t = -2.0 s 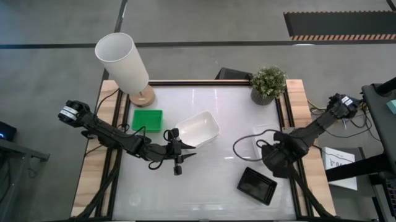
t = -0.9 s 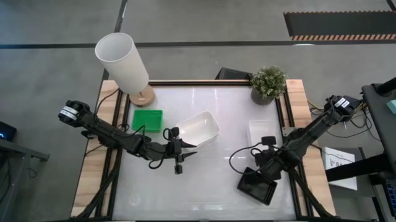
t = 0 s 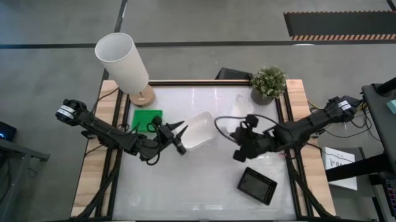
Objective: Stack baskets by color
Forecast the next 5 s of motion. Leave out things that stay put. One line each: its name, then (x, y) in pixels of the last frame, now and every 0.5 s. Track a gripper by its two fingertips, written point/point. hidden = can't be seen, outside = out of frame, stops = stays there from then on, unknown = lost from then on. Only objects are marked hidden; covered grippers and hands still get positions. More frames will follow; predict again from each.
white plastic basket: (237, 117) (209, 113) (199, 116) (196, 118) (195, 121) (194, 123) (194, 123) (193, 122) (197, 126) (203, 138) (202, 167)
robot's left gripper: (185, 121)/(187, 125) (177, 121)/(180, 125) (177, 132)/(179, 136) (181, 138)/(184, 142) (196, 143)/(197, 146) (190, 146)/(190, 146) (188, 134)/(186, 141) (189, 133)/(186, 139) (189, 136)/(189, 136) (198, 157)/(198, 157) (193, 183)/(193, 183)
robot's right gripper: (230, 135)/(230, 135) (204, 133)/(204, 133) (196, 135)/(196, 135) (200, 136)/(201, 130) (230, 139)/(230, 133) (235, 144)/(235, 138) (235, 144)/(235, 138) (235, 145)/(235, 139) (235, 145)/(235, 139) (232, 148)/(231, 142) (229, 152)/(228, 146)

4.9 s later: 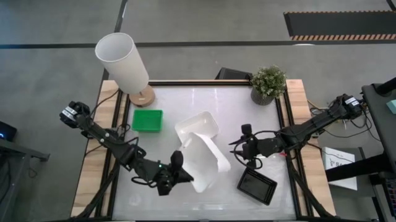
white plastic basket: (203, 162) (198, 186) (188, 200) (183, 207) (179, 208) (181, 211) (187, 209) (191, 209) (197, 195) (204, 154) (208, 121)
robot's left gripper: (194, 179)/(194, 179) (183, 203)/(183, 203) (170, 213)/(170, 213) (161, 219)/(161, 219) (160, 218)/(160, 218) (161, 217)/(161, 217) (169, 213)/(169, 213) (175, 207)/(175, 207) (180, 198)/(175, 205) (176, 155)/(174, 164) (165, 126)/(169, 134)
robot's right gripper: (229, 151)/(228, 144) (231, 165)/(227, 157) (222, 183)/(215, 175) (210, 187)/(201, 181) (201, 191)/(193, 186) (200, 204)/(192, 200) (207, 211)/(202, 209) (209, 211)/(208, 211) (206, 202)/(206, 202) (202, 154)/(202, 154) (200, 136)/(200, 136)

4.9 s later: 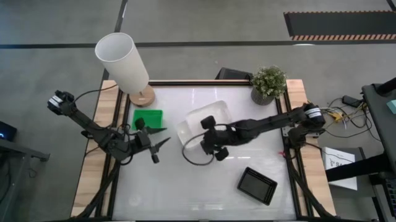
white plastic basket: (210, 121) (199, 124) (196, 127) (196, 129) (196, 129) (196, 129) (198, 125) (200, 120) stops
white plastic basket: (197, 129) (197, 129) (197, 130) (196, 131) (196, 131) (196, 131) (198, 127) (201, 121) stops
robot's left gripper: (167, 129)/(170, 137) (160, 121)/(164, 129) (161, 122)/(165, 130) (163, 124)/(167, 132) (175, 141)/(177, 150) (195, 157)/(197, 163) (207, 157)/(207, 157) (205, 135)/(205, 135) (199, 132)/(199, 133) (185, 131)/(185, 131) (182, 157)/(182, 157)
robot's right gripper: (203, 135)/(203, 135) (195, 141)/(195, 140) (194, 145)/(194, 144) (197, 144)/(195, 140) (211, 144)/(210, 141) (219, 150)/(219, 148) (226, 148)/(225, 146) (221, 146)/(221, 144) (213, 134)/(213, 132) (210, 136)/(210, 135) (219, 141)/(219, 140)

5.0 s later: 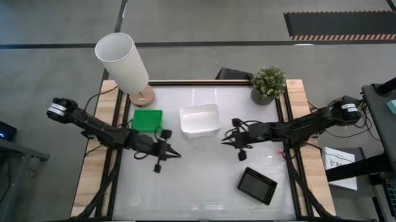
robot's left gripper: (182, 157)/(182, 157) (164, 142)/(164, 142) (158, 139)/(158, 139) stops
robot's right gripper: (219, 141)/(219, 140) (240, 135)/(240, 133) (252, 130)/(252, 128) stops

